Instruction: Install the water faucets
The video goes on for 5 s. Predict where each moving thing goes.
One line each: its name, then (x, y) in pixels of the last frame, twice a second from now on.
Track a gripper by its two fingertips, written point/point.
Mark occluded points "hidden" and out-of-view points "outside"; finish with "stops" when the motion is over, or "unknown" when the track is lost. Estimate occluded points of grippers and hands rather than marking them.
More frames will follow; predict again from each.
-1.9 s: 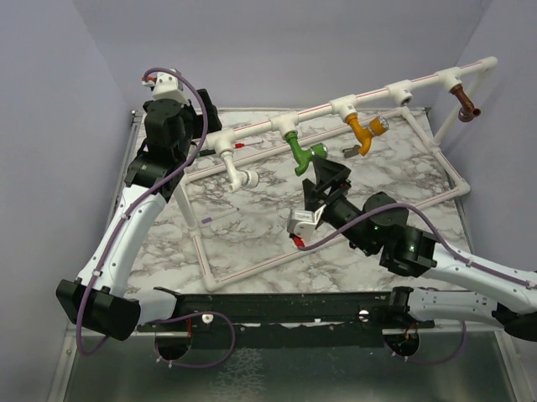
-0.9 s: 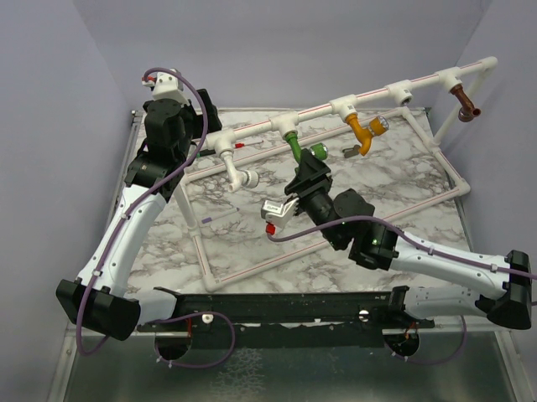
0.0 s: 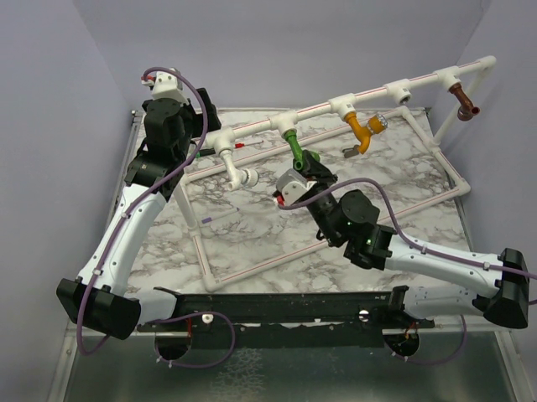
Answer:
robot's right gripper: (295, 157)/(300, 152) (292, 157)/(299, 154) (292, 156)/(297, 157) (294, 154)/(294, 158) (293, 154)/(292, 165) (299, 156)/(302, 171) (308, 160)/(328, 163) (311, 170)/(339, 150) (307, 180)/(322, 151) (295, 168)/(302, 145) (291, 161)/(298, 142)

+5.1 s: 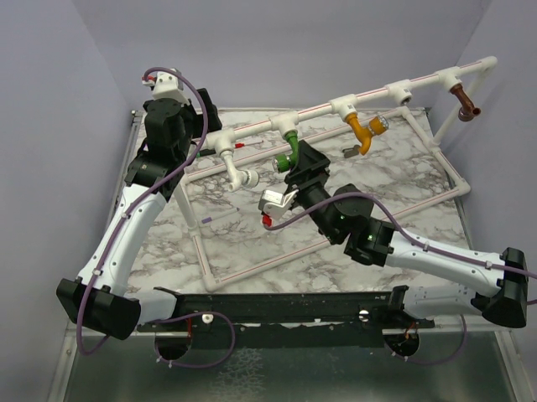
green faucet: (293, 155) (291, 153) (292, 151) (298, 149) (303, 151) stops
robot's right gripper: (291, 159)/(298, 142) (293, 154)/(296, 149) (290, 154)/(296, 149) (290, 152)/(298, 150) (293, 150)/(297, 152) (296, 150)/(296, 155) (296, 151)/(296, 157) (293, 156)/(295, 166) (308, 164)/(316, 171) (314, 174)/(332, 167) (311, 181)/(331, 158)

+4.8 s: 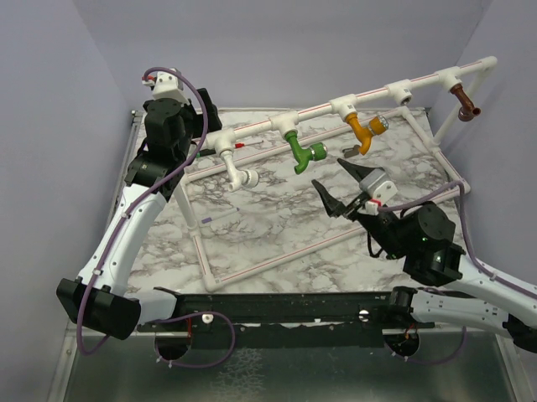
robot's right gripper: (313, 179)/(335, 159) (303, 183)/(314, 159) (296, 164)/(303, 145) (301, 155)/(306, 143) (300, 153)/(304, 147) (293, 157)/(302, 151) (289, 157)/(298, 154) (289, 156)/(294, 158) (292, 156)/(293, 160) (295, 155)/(295, 164) (304, 154)/(306, 168)

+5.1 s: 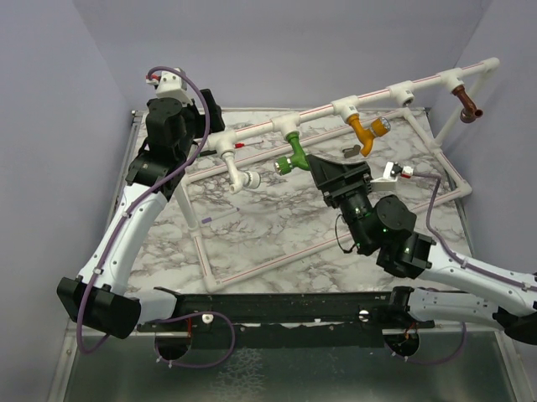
robot's right gripper: (310, 155)/(316, 167) (317, 161)/(341, 156) (312, 181)/(336, 155) (301, 173)/(310, 151) (297, 162)/(301, 146) (295, 155)/(296, 150) (295, 156)/(297, 150) (291, 160)/(299, 150) (291, 162)/(303, 153) (291, 166)/(314, 146) (287, 164)/(301, 141)

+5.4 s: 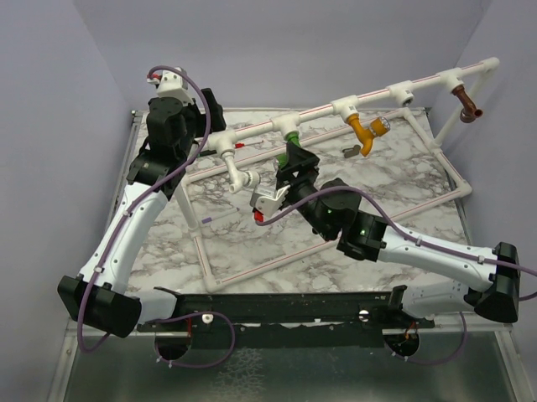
robot's left gripper: (190, 114)/(222, 108) (190, 114)/(222, 108) (190, 114)/(222, 108) (191, 115)/(223, 110) (191, 114)/(223, 109) (191, 113)/(223, 108) (193, 110)/(225, 104) (212, 85)/(243, 91) (223, 123)/(247, 147) (240, 147)/(261, 173) (239, 152)/(260, 179)
robot's right gripper: (279, 164)/(286, 144) (280, 160)/(284, 149) (276, 161)/(285, 147) (277, 166)/(287, 149) (286, 179)/(308, 148) (321, 194)/(349, 163) (327, 219)/(355, 196) (331, 199)/(361, 187) (362, 188)/(392, 189) (366, 190)/(394, 191) (363, 186)/(391, 187)

